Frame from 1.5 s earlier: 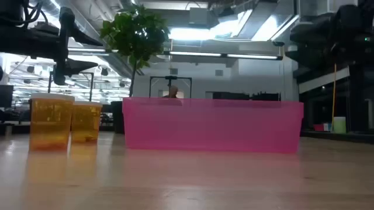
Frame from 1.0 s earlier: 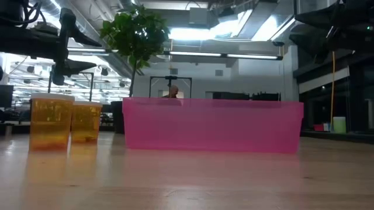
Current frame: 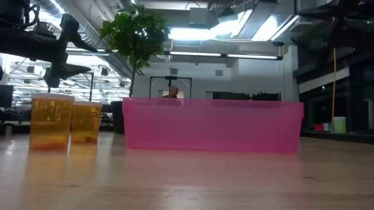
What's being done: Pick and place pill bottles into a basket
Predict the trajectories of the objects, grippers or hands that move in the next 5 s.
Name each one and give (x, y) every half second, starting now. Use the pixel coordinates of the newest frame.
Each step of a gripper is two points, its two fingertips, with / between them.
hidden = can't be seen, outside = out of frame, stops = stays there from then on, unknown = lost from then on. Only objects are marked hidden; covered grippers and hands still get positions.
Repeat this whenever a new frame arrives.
robot's left gripper: (93, 70)/(100, 54) (97, 71)/(105, 60) (89, 73)/(100, 64) (97, 71)/(105, 60) (103, 67)/(107, 56) (103, 69)/(107, 57) (104, 81)/(110, 70) (103, 81)/(110, 68) stops
robot's right gripper: (298, 11)/(293, 37) (297, 16)/(294, 39) (297, 15)/(294, 40) outside (261, 31)/(270, 34) (269, 90)/(280, 93) (282, 111)/(292, 110) (279, 121)/(287, 121) (279, 125)/(286, 125) (281, 126)/(287, 126) (284, 125)/(289, 126)

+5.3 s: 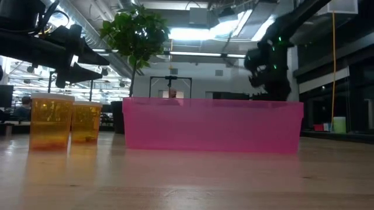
pink plastic basket: (213, 125) (213, 125) (213, 125) (218, 125) (219, 125) stops
orange pill bottle: hidden (233, 50) (226, 71) (270, 125) (267, 125) (265, 125) stops
robot's left gripper: (104, 78)/(110, 66) (105, 78)/(111, 66) (109, 75)/(109, 62) (109, 74)/(108, 61) (109, 74)/(109, 61) (109, 76)/(109, 61) (105, 38)/(105, 18) (126, 24)/(120, 17) (141, 81)/(138, 81) (156, 101)/(156, 103) (152, 107)/(153, 110)
robot's right gripper: (275, 110)/(279, 111) (233, 42)/(236, 50) (227, 67)/(231, 74) (256, 120)/(261, 121) (249, 119)/(254, 119) (244, 106)/(253, 112) (201, 35)/(210, 36) (224, 23)/(234, 27) (251, 17)/(261, 27) (252, 11)/(260, 18) (252, 11)/(259, 18)

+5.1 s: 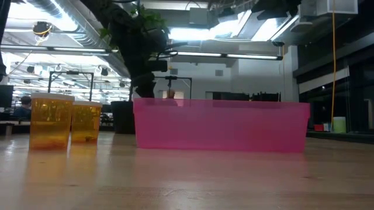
orange pill bottle: hidden hidden hidden hidden (172, 100) (188, 68) (182, 75) (174, 102) (169, 119) stops
robot's left gripper: (155, 106)/(156, 109) (152, 114)/(152, 117) (154, 121)/(154, 126) (156, 120)/(156, 125) (160, 114)/(159, 117) (194, 60)/(193, 60) (186, 73)/(180, 72) (175, 101)/(172, 102) (164, 117)/(164, 118) (182, 72)/(183, 73) (141, 23)/(151, 16)
robot's right gripper: (252, 11)/(259, 18) (252, 10)/(258, 18) (251, 9)/(258, 17) (251, 8)/(258, 17) (251, 9)/(258, 17) (251, 10)/(258, 19) (245, 10)/(252, 21) (243, 4)/(247, 15) (244, 1)/(247, 13) (247, 8)/(247, 19) (293, 20)/(279, 33)

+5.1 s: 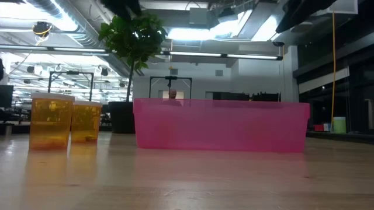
orange pill bottle: (85, 122) (85, 122) (85, 122) (85, 122) (85, 122) (85, 121) (85, 120) (108, 98) (151, 60) (179, 94) (198, 122)
robot's left gripper: (131, 25)/(140, 18) (94, 66)/(92, 62) (94, 78)/(83, 62) (92, 106)/(85, 94) (89, 122)/(83, 110) (97, 126)/(93, 117) (99, 124)/(98, 116) (118, 102)/(116, 96) (163, 62)/(162, 53) (205, 85)/(204, 77) (206, 118)/(206, 115)
robot's right gripper: (294, 19)/(278, 31) (270, 21)/(264, 24) (267, 16)/(262, 21) (267, 17)/(262, 21) (268, 18)/(262, 21) (267, 17)/(262, 21) (267, 17)/(262, 20) (268, 18)/(262, 21) (270, 20)/(263, 22) (275, 26)/(267, 27) (277, 25)/(268, 28)

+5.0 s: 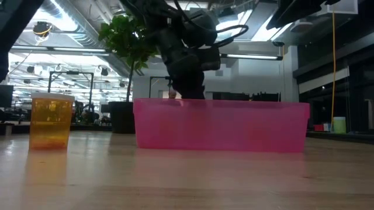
orange pill bottle: (51, 121) (51, 121) (51, 121) (51, 121) (51, 121) (53, 121) (69, 109) (107, 86) (155, 75) (169, 92) (188, 125)
robot's left gripper: (206, 118)/(206, 115) (208, 91)/(208, 83) (159, 16)/(145, 2) (99, 62)/(60, 44) (80, 102)/(39, 88) (73, 120)/(34, 112) (78, 114)/(60, 109) (116, 67)/(107, 58) (158, 76)/(150, 70) (180, 94)/(169, 86) (184, 107)/(171, 101)
robot's right gripper: (277, 25)/(268, 28) (277, 26)/(268, 28) (270, 27)/(264, 28) (259, 21)/(257, 23) (260, 20)/(256, 23) (260, 20)/(256, 23) (260, 20)/(256, 23) (261, 20)/(256, 23) (261, 21)/(257, 24) (267, 28)/(263, 31) (269, 25)/(263, 30)

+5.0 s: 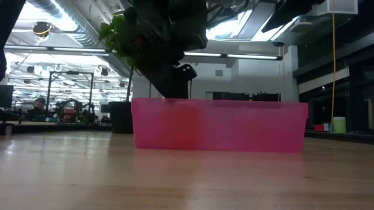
robot's left gripper: (184, 107)/(171, 101) (178, 83)/(164, 80) (162, 29)/(159, 21) (156, 25)/(148, 21) (155, 25)/(144, 18) (155, 26)/(144, 19) (156, 25)/(145, 19) (156, 25)/(145, 19) (156, 25)/(145, 19) (156, 25)/(145, 19) (157, 24)/(145, 15)
robot's right gripper: (269, 25)/(263, 30) (272, 18)/(266, 29) outside/(307, 27) outside outside outside outside outside outside outside (359, 38)/(357, 55)

